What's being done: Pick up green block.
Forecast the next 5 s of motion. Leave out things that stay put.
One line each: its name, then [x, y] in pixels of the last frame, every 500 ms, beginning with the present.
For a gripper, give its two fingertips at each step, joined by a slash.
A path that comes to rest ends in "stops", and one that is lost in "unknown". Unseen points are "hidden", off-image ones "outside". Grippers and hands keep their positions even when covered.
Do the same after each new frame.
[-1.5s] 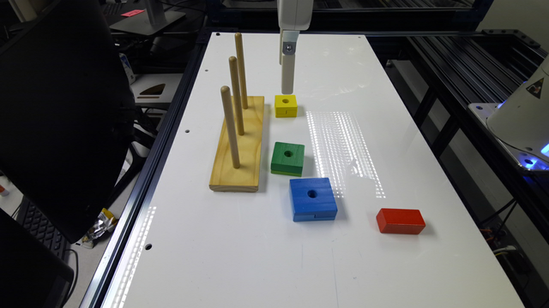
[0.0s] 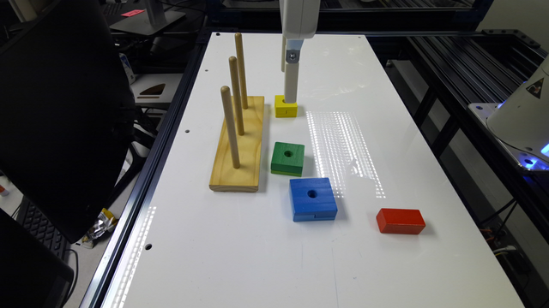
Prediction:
robot gripper: [291, 102]/[284, 71] [290, 102]/[283, 71] [290, 105]/[283, 74] [284, 121]/[279, 89] [281, 130]/[276, 97] [279, 139]/[274, 105] [276, 147]/[272, 113] [276, 153]/[272, 118] [274, 167]/[271, 131] stops

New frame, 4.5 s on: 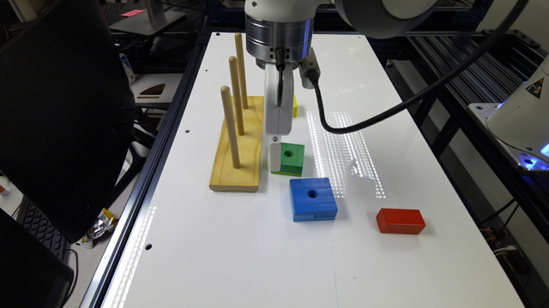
green block: [287, 159] [287, 159] [287, 159] [287, 159] [287, 159] [288, 160] [288, 160] [288, 161] [288, 161] [285, 151] [284, 135]
robot gripper: [275, 169]/[272, 133] [276, 170]/[273, 134] [277, 171]/[274, 136] [278, 175]/[275, 139] [280, 182]/[276, 147] [280, 182]/[277, 149] [281, 181]/[278, 151] [281, 181]/[279, 152] [281, 181]/[279, 152] [277, 170]/[275, 142] [276, 155]/[274, 127]

